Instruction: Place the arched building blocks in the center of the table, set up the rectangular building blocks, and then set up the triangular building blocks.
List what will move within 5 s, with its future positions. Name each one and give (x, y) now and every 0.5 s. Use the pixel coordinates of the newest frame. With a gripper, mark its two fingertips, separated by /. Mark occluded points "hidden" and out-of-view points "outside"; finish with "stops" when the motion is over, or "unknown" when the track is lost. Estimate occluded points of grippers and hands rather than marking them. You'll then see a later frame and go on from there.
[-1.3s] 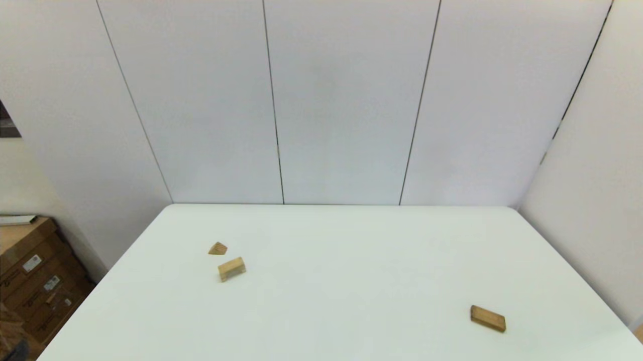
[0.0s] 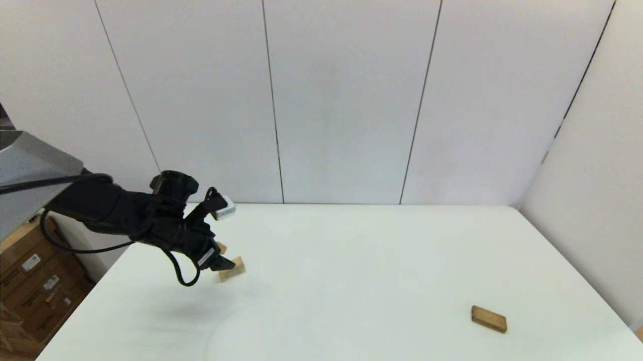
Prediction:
light wooden arch block: (232, 269) (232, 269) (232, 269) (232, 269) (232, 269) (232, 269) (232, 268) (275, 278) (329, 293) (342, 318) (334, 330)
robot's left gripper: (212, 237)/(232, 264) (219, 254)/(234, 283) (222, 260)/(236, 290) (227, 258)/(241, 287) (225, 260)/(238, 288) (227, 263)/(236, 281) (228, 268)/(232, 274) (262, 247)/(265, 255) (327, 285)/(329, 297) (338, 308)/(340, 320) (329, 322)/(330, 333)

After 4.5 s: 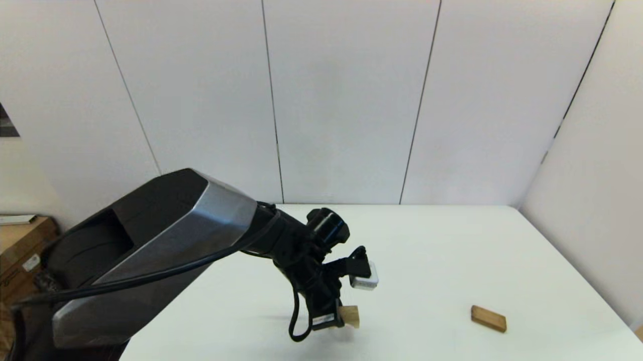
light wooden arch block: (343, 317) (334, 329) stops
robot's left gripper: (339, 308)/(340, 320) (329, 322)/(330, 333) (329, 320)/(330, 331) (329, 316)/(331, 334) (329, 300)/(334, 336) (320, 245)/(330, 286) (255, 192)/(278, 241) (81, 179)/(135, 233) outside outside outside

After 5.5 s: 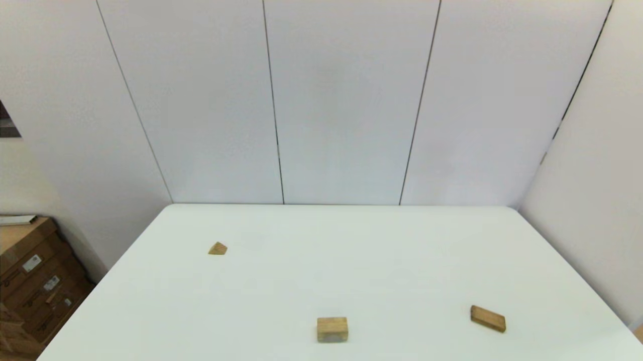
brown rectangular wooden block: (488, 319) (488, 319) (488, 319) (488, 319) (488, 319) (488, 319) (488, 319) (487, 320) (488, 321) (462, 311) (401, 300)
robot's right gripper: outside (632, 360)/outside (535, 309)/(591, 296) (490, 306)/(520, 282) (511, 324)/(529, 289) (500, 341)/(511, 300) (486, 341)/(497, 301) (485, 327)/(490, 310) (487, 325)/(489, 316) (464, 316)/(465, 305) (403, 305)/(403, 292)

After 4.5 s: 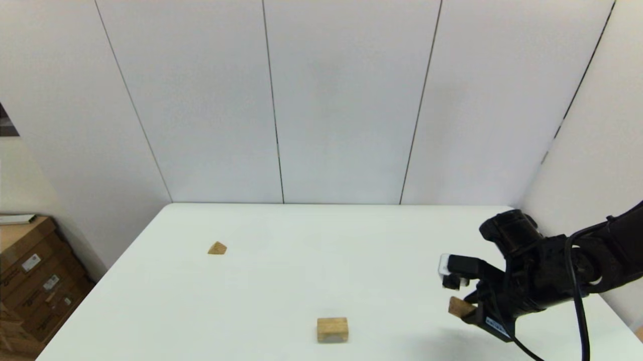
brown rectangular wooden block: (466, 312) (405, 301) (361, 314) (338, 326) (331, 335) (331, 332) (331, 329) (332, 326) stops
robot's right gripper: (467, 317)/(468, 306) (407, 305)/(407, 292) (361, 317)/(361, 305) (338, 331)/(338, 318) (330, 338)/(330, 325) (331, 336)/(331, 323) (329, 329)/(330, 317) stops

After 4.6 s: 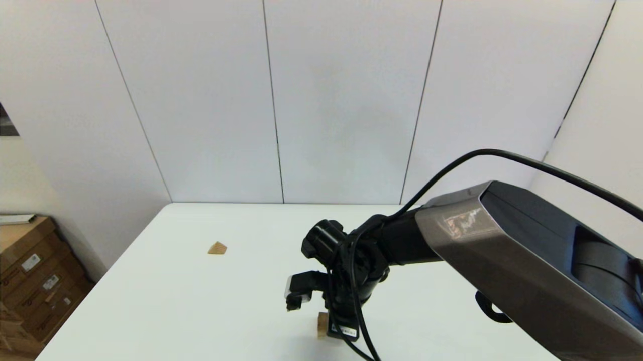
robot's right gripper: (332, 326)/(333, 315) (332, 326)/(332, 315) (331, 324)/(332, 313) (330, 324)/(331, 313) (329, 333)/(331, 301) (333, 299)/(341, 258) (433, 188)/(466, 149) outside outside outside outside

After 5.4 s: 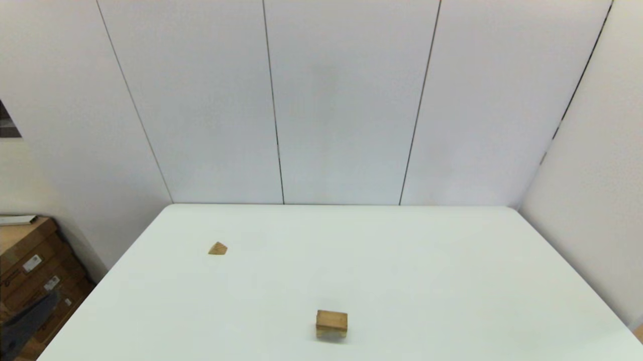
robot's left gripper: outside/(47, 299) (110, 215)/(161, 213) (163, 228)/(197, 231) (178, 240)/(204, 254) (186, 230)/(203, 254) (188, 227)/(200, 252) (195, 225)/(203, 253) (196, 224)/(202, 252) (197, 233)/(200, 261) (205, 238)/(207, 256) (210, 246)/(210, 246)

